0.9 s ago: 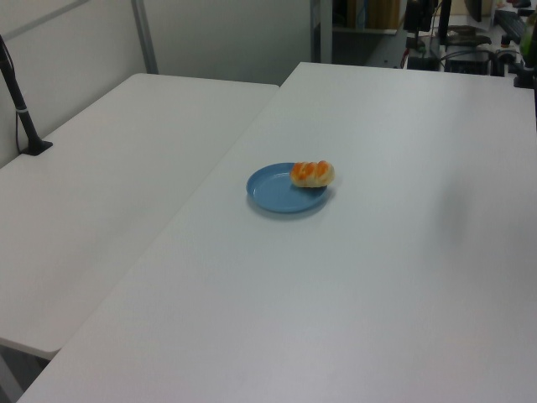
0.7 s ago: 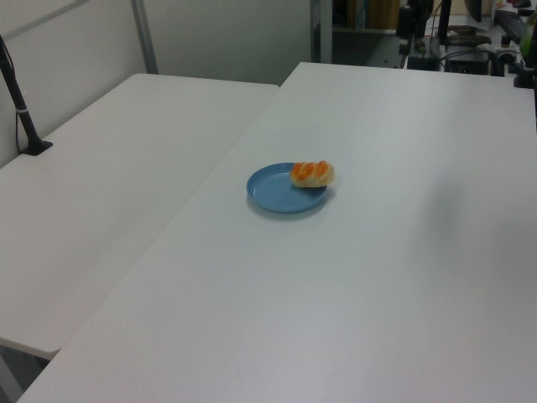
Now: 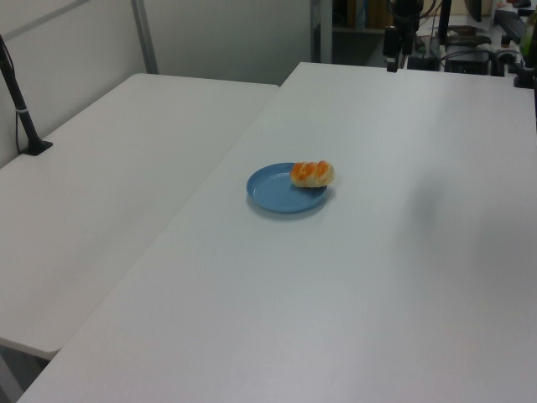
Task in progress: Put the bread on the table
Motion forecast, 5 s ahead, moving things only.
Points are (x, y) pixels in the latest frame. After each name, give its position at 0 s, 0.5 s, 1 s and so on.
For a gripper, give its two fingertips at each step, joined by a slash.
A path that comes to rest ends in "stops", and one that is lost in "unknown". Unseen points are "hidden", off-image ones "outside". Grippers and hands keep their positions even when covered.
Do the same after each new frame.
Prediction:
orange-topped bread roll: (312, 175) (312, 175) (312, 175) (312, 175) (312, 175) (312, 175) (313, 168) (323, 132) (363, 107) (373, 123) (381, 123)
gripper: (407, 55)/(393, 72) (406, 56)/(392, 73) (387, 82)/(373, 98) (347, 134)/(325, 146) (330, 158)/(308, 172) (331, 160)/(311, 177) (323, 173)/(317, 178) (333, 124)/(330, 128) (375, 100)/(372, 104) (383, 120)/(381, 125) (390, 110)/(387, 122)

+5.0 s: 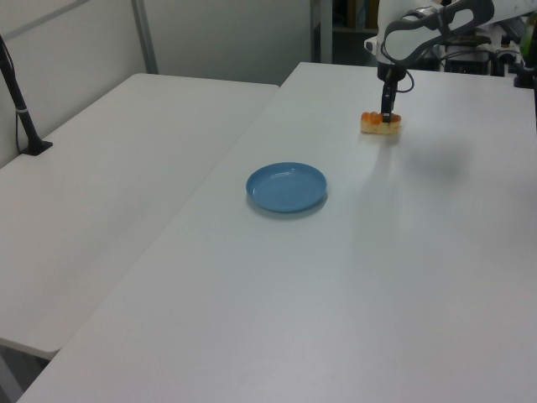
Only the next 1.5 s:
gripper: (390, 111)/(387, 122) (396, 95)/(389, 111) (418, 45)/(403, 57) (426, 33)/(413, 46)

